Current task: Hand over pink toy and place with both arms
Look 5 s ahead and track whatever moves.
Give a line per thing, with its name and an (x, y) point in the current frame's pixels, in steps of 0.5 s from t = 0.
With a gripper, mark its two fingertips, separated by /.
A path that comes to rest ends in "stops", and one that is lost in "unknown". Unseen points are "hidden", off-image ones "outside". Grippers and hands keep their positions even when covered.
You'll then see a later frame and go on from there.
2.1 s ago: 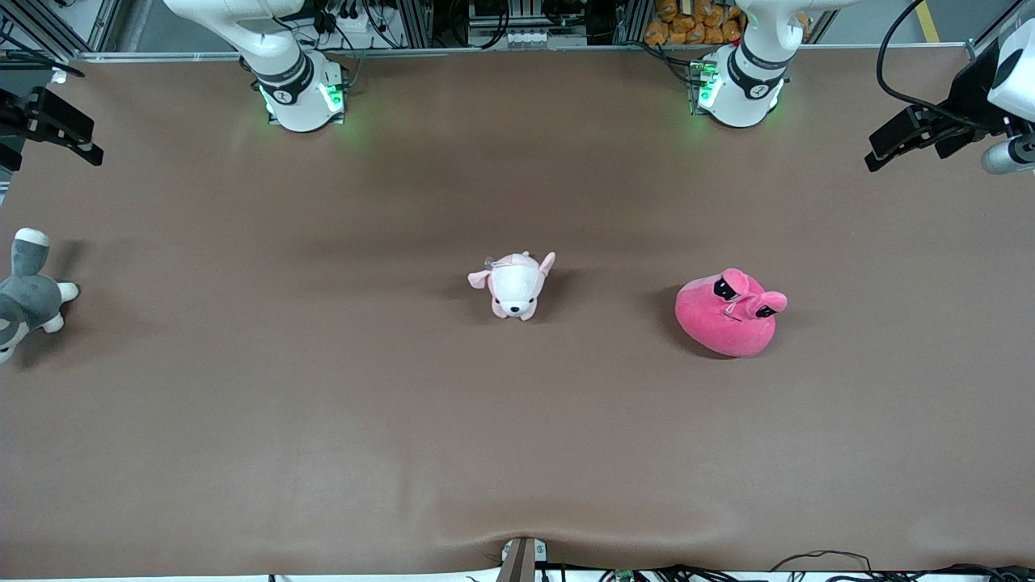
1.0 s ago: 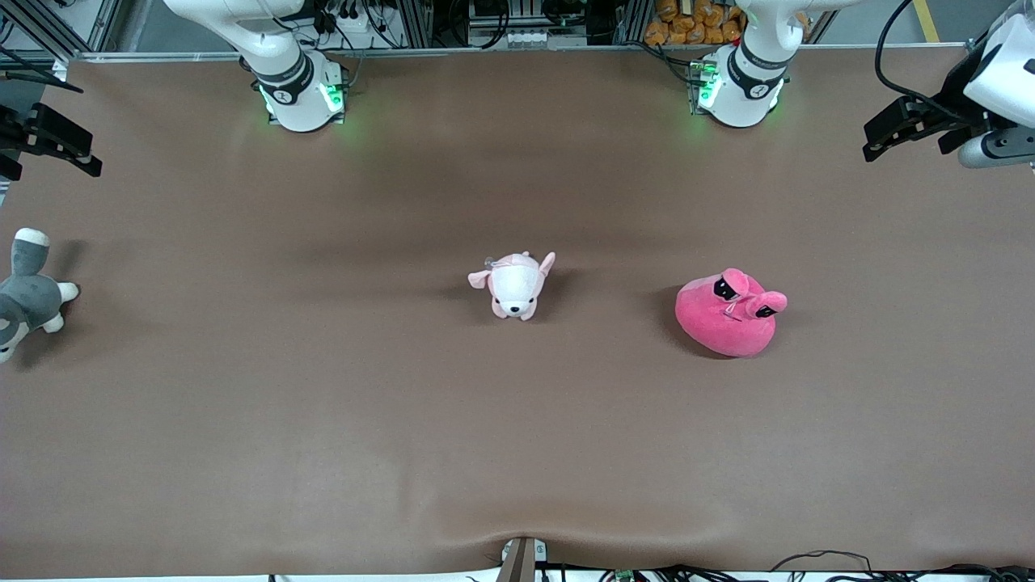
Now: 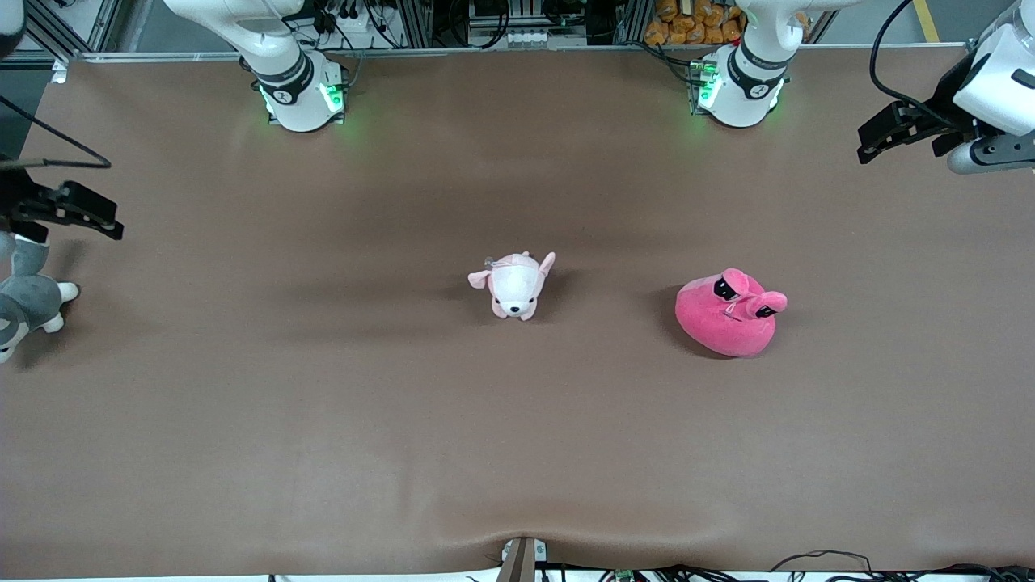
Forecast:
robot's left gripper: (870, 172)/(938, 166) (866, 178)/(933, 172) (865, 185)/(932, 178) (851, 218)/(914, 212) (833, 251)/(890, 237) (812, 277)/(857, 248) (792, 289)/(827, 251) (794, 300)/(816, 253) (809, 306)/(811, 252) (807, 316)/(801, 264) (802, 321)/(794, 271)
robot's right gripper: (48, 237)/(118, 234) (52, 242)/(121, 239) (52, 242)/(121, 238) (69, 252)/(135, 249) (84, 269)/(146, 268) (112, 242)/(162, 266) (170, 235)/(208, 269) (213, 230)/(233, 277) (291, 246)/(292, 305) (339, 250)/(336, 310) (333, 252)/(330, 311)

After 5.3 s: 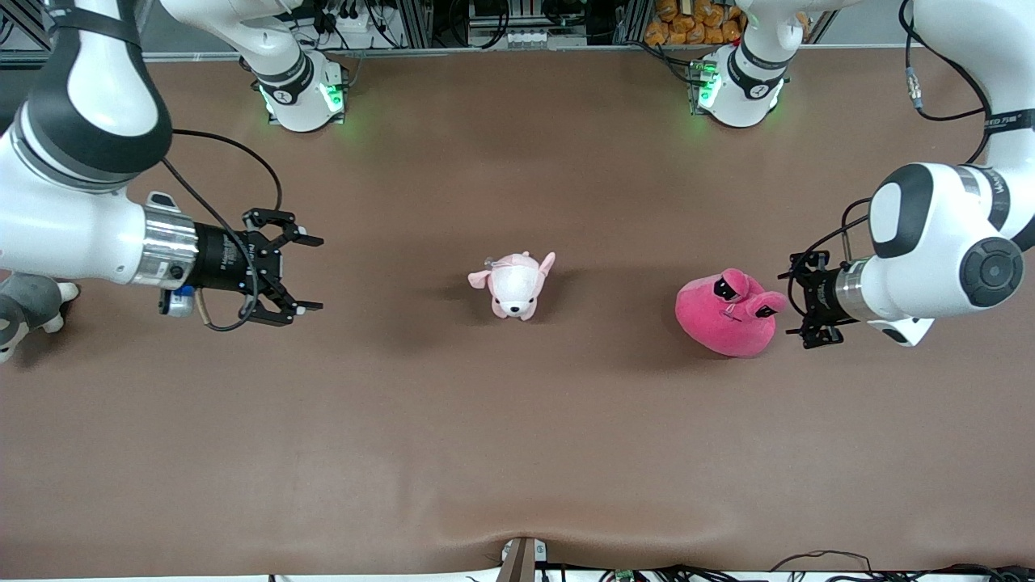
bright pink plush toy: (728, 314) (728, 314) (727, 314) (723, 313) (714, 312) (704, 317) (682, 318) (646, 312) (609, 307) (576, 304) (540, 310)
robot's left gripper: (789, 330)/(782, 280) (774, 329)/(771, 280) (763, 314)/(762, 297) (762, 312)/(761, 304) (762, 311)/(761, 305) (745, 304)/(743, 297) (725, 301)/(723, 294) (681, 292)/(679, 284) (642, 291)/(639, 284) (607, 275)/(603, 267) (583, 266)/(580, 258)
robot's right gripper: (322, 245)/(321, 304) (316, 244)/(316, 303) (317, 244)/(316, 302) (317, 244)/(317, 302) (317, 244)/(317, 302) (317, 244)/(317, 302) (332, 238)/(334, 296) (331, 236)/(332, 295) (403, 242)/(395, 302) (535, 231)/(518, 289) (553, 275)/(542, 312)

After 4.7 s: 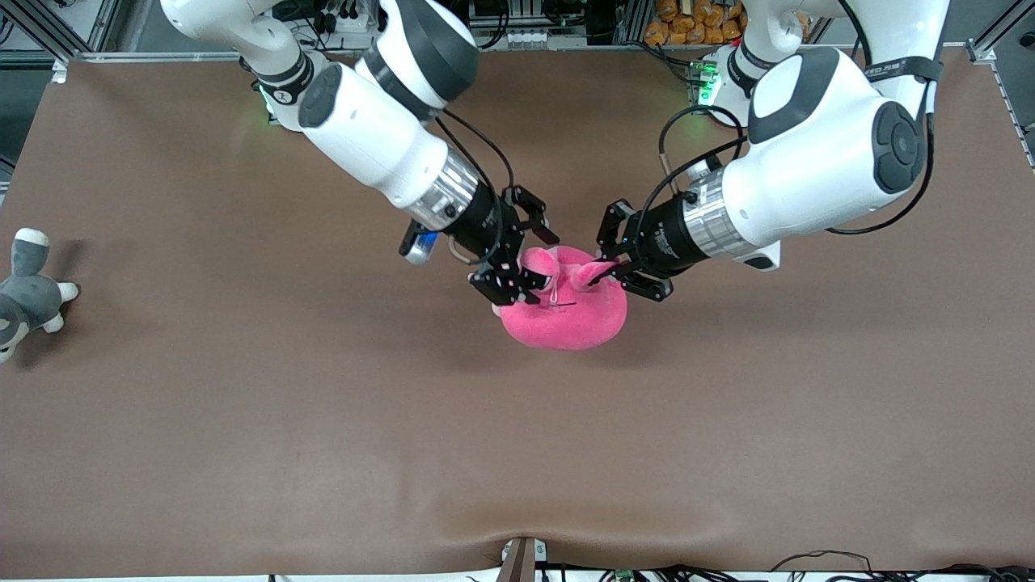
bright pink plush toy: (561, 302) (524, 316) (486, 329) (337, 324) (231, 323) (219, 325) stops
robot's left gripper: (597, 271)/(593, 264) (581, 266)/(577, 259) (588, 281)/(570, 245) (656, 300)/(630, 236) (752, 277)/(755, 213) (809, 269)/(842, 220) (882, 266)/(932, 234) (907, 260)/(964, 237) (931, 235)/(997, 220) (924, 191)/(991, 181) (915, 190)/(981, 180)
robot's right gripper: (554, 246)/(536, 301) (546, 289)/(539, 311) (487, 308)/(485, 316) (309, 311)/(308, 320) (184, 308)/(185, 316) (182, 315)/(183, 321) (162, 296)/(166, 327) (131, 283)/(144, 329) (86, 267)/(119, 300) (27, 185)/(83, 208) (36, 154)/(100, 165)

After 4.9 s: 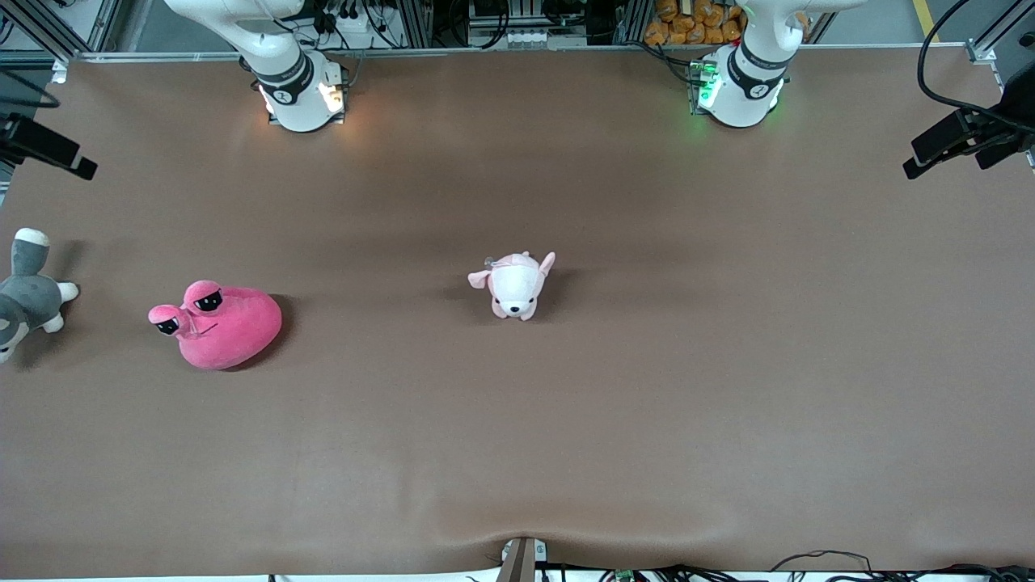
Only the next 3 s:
robot's left gripper: (917, 189)/(983, 180) (913, 189)/(980, 181) (907, 188)/(979, 179) (891, 192)/(963, 185) stops
robot's right gripper: (28, 157)/(92, 171) (27, 141)/(98, 139) (29, 152)/(101, 148) (32, 157)/(103, 153) stops

